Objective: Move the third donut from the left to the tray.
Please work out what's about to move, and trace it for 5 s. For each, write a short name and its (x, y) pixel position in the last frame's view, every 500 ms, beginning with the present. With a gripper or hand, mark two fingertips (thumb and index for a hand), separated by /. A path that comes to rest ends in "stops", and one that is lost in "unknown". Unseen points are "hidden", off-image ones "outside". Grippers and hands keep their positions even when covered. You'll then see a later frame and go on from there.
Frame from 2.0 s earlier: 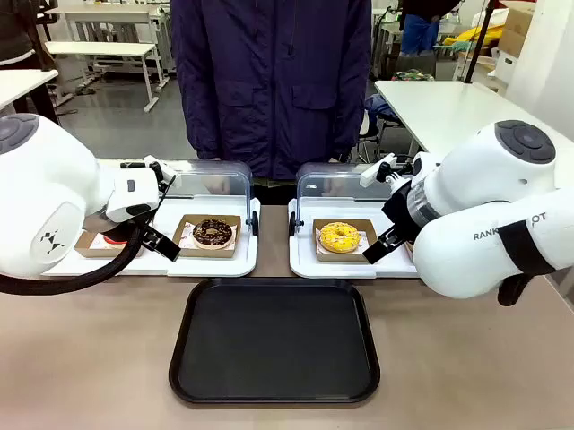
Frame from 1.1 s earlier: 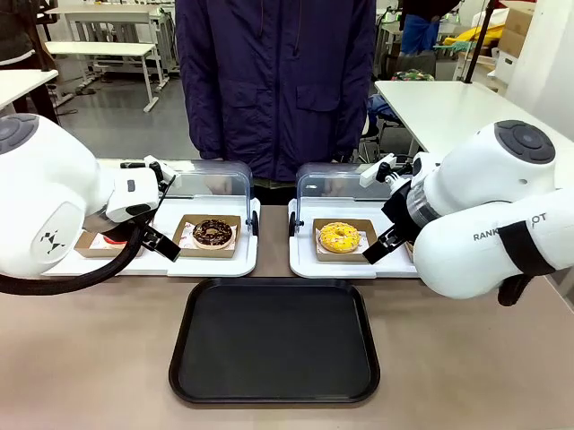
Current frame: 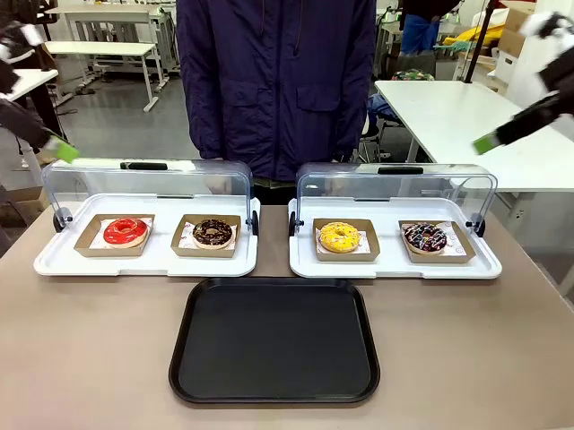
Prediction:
hand on the right: (327, 188)/(332, 196) (327, 188)/(332, 196) (327, 188)/(331, 196) (326, 188)/(330, 196) (325, 188)/(329, 196) (325, 188)/(329, 196) (325, 188)/(329, 196) (325, 188)/(329, 196) (332, 171)/(333, 184) (351, 128)/(343, 147) (343, 151)/(336, 171)
robot's left gripper: (64, 159)/(61, 148) outside (0, 182)/(19, 165) (4, 179)/(21, 162) stops
robot's right gripper: (506, 133)/(484, 145) outside outside outside stops

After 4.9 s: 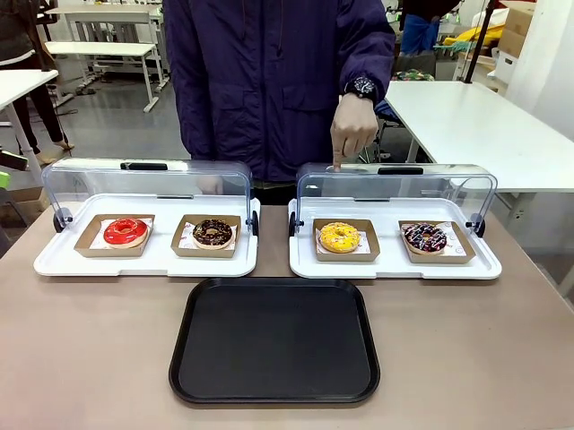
hand on the left: (221, 190)/(215, 198) (207, 189)/(201, 198) (202, 189)/(197, 198) (212, 190)/(206, 198) (215, 190)/(210, 198) (219, 190)/(213, 198) (222, 190)/(217, 198) stops
robot's right gripper: outside outside outside outside (503, 149)/(504, 168) (432, 199)/(429, 227) (420, 214)/(418, 246) (401, 211)/(400, 249) (384, 229)/(386, 266) (377, 238)/(378, 276) (375, 237)/(377, 274)

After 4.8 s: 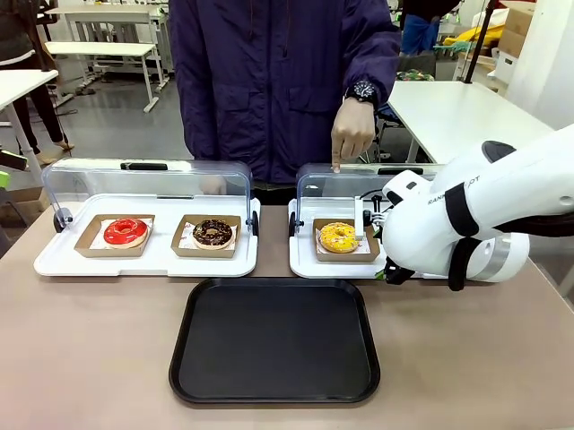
yellow donut in paper box: (345, 240) (345, 240) (345, 240) (345, 240) (345, 240) (345, 240) (345, 240) (344, 239) (343, 238) (342, 231) (344, 219)
hand on the right: (343, 154)/(336, 172) (343, 154)/(336, 172) (343, 155)/(336, 172) (343, 155)/(336, 172) (343, 155)/(336, 172) (343, 155)/(336, 172) (343, 155)/(336, 172) (343, 155)/(336, 172) (340, 140)/(330, 156) (328, 164)/(325, 176) (319, 187)/(323, 196)
robot's right gripper: (377, 239)/(378, 276) (370, 231)/(371, 268) (365, 231)/(368, 267) (370, 228)/(373, 263) (368, 231)/(372, 265) (367, 242)/(370, 266) (366, 249)/(368, 263) (368, 256)/(368, 259) (366, 258)/(366, 259) (365, 256)/(366, 257) (373, 237)/(373, 237)

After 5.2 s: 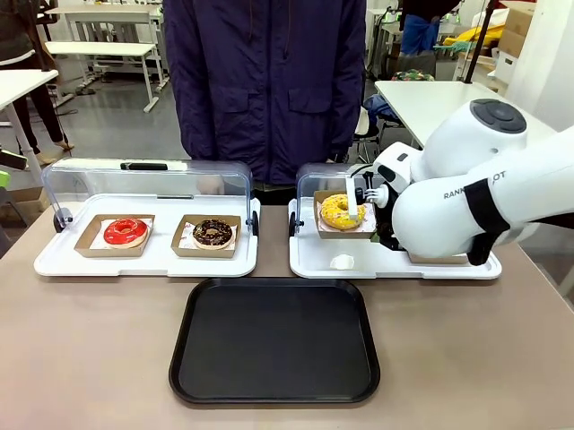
yellow donut in paper box: (346, 214) (333, 220) (321, 226) (314, 233) (289, 247) (276, 268) (273, 287) (272, 306) (266, 322) (268, 328) (269, 327)
robot's right gripper: (373, 238)/(373, 239) (362, 248)/(362, 249) (346, 256)/(346, 257) (346, 258)/(346, 259) (319, 277)/(319, 278) (307, 298)/(307, 299) (308, 318)/(308, 319) (305, 337)/(305, 338) (300, 352)/(300, 353) (301, 360)/(301, 361) (303, 348)/(301, 375)

